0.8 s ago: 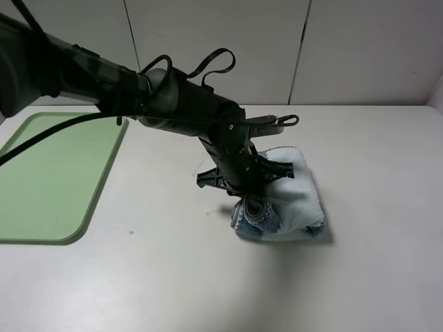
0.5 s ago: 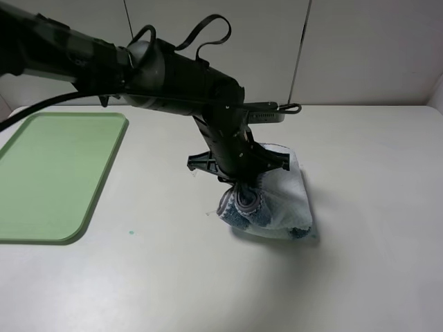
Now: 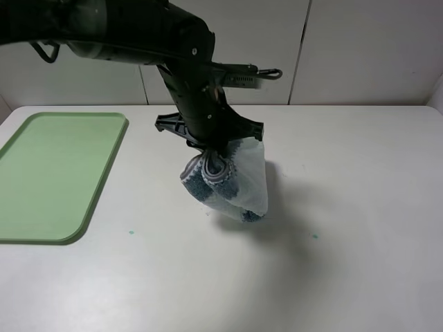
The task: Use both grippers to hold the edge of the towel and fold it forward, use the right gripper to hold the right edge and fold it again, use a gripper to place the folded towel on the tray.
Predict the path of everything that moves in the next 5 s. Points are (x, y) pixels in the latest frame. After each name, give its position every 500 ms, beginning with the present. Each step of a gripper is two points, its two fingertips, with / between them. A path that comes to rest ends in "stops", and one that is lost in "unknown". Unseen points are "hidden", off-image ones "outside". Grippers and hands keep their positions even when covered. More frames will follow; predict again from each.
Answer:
blue and white folded towel: (230, 177) (179, 161) (116, 146) (78, 137) (63, 146) (62, 151) (58, 154) (55, 157) (53, 160) stops
black robot gripper: (206, 161)/(215, 165) (151, 146)/(160, 151) (84, 133)/(92, 138) (39, 124)/(46, 129) (27, 140)/(34, 145) (27, 147)/(34, 151) outside outside outside outside outside

